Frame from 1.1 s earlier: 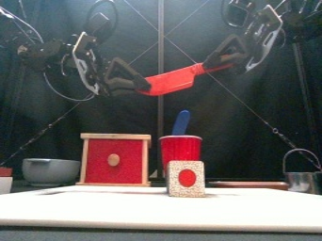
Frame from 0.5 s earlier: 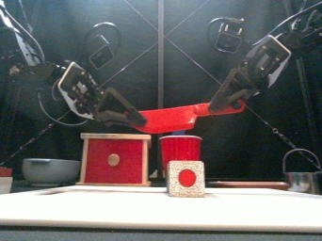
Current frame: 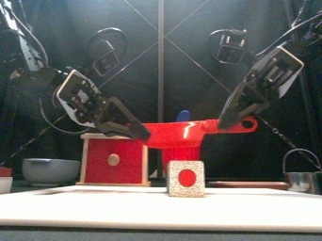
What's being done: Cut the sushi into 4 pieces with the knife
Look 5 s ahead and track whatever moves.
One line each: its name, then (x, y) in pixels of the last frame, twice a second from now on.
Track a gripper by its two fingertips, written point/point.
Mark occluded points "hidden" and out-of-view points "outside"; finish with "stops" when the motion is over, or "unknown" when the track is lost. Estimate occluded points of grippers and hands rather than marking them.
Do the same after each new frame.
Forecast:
red plastic knife: (190, 133) (191, 146) (192, 149) (193, 166) (195, 176) (193, 162) (192, 143) (196, 139) (200, 154) (202, 175) (199, 174)
toy sushi roll piece: (186, 179) (186, 179) (186, 179) (190, 179) (190, 180) (190, 179) (190, 179) (190, 179) (190, 180) stops
robot's left gripper: (138, 122)/(137, 121) (135, 133)/(134, 132) (134, 145)/(133, 145) (133, 152)/(133, 151) (132, 171)/(132, 171) (137, 162)/(137, 162) (137, 123)/(136, 122) (134, 131)/(133, 130) (132, 143)/(130, 142) (129, 175)/(128, 175) (137, 167)/(137, 166)
robot's right gripper: (224, 116)/(223, 117) (225, 130)/(224, 131) (226, 136)/(225, 137) (226, 149)/(225, 149) (228, 159)/(227, 159) (222, 156)/(222, 156) (225, 119)/(224, 120) (230, 124)/(229, 125) (232, 135)/(231, 136) (236, 158)/(235, 159) (230, 157)/(229, 157)

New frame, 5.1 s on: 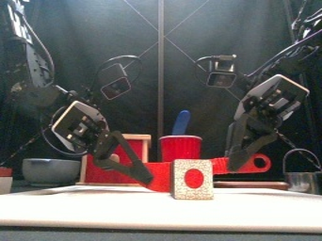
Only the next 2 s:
red plastic knife: (198, 173) (198, 134) (203, 144) (206, 160) (208, 176)
toy sushi roll piece: (193, 179) (193, 179) (194, 180) (197, 180) (200, 181)
robot's left gripper: (138, 163)/(137, 163) (137, 124)/(137, 123) (134, 137)/(133, 136) (130, 158)/(129, 157) (129, 178)/(128, 178)
robot's right gripper: (227, 152)/(227, 152) (231, 116)/(230, 117) (238, 128)/(237, 129) (240, 145)/(238, 146) (242, 155)/(241, 156)

